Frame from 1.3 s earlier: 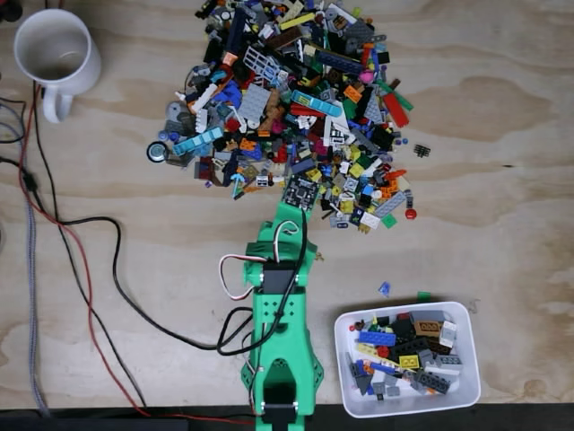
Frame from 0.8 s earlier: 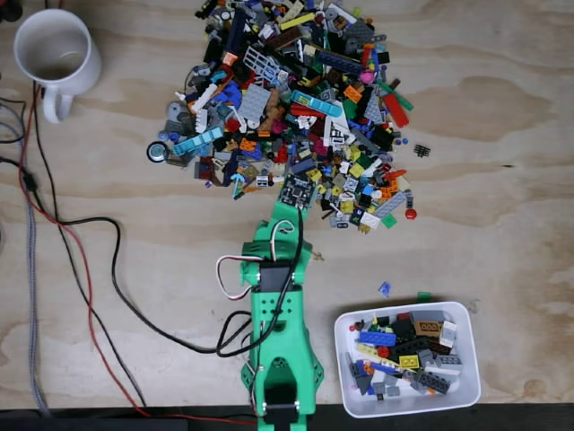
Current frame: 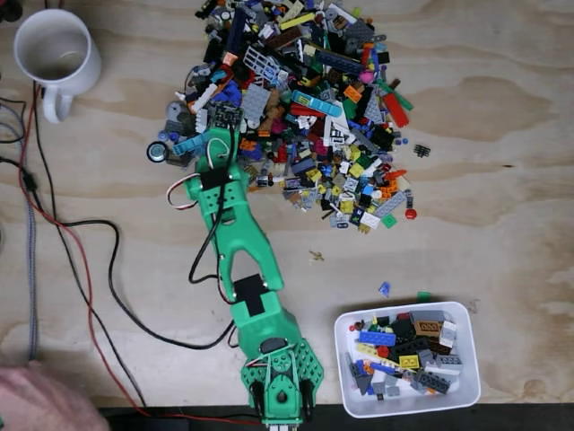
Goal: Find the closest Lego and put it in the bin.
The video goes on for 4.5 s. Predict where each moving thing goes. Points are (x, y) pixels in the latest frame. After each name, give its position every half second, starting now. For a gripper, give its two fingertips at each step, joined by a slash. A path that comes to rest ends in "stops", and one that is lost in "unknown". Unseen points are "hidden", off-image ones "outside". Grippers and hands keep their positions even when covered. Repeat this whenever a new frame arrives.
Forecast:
gripper: (221, 179)/(236, 185) (198, 183)/(214, 187) (206, 182)/(221, 186) (205, 176)/(214, 178) (204, 181)/(212, 183) (294, 176)/(300, 182) (401, 292)/(402, 300) (432, 336)/(430, 355) (359, 232)/(369, 246) (272, 217)/(286, 225)

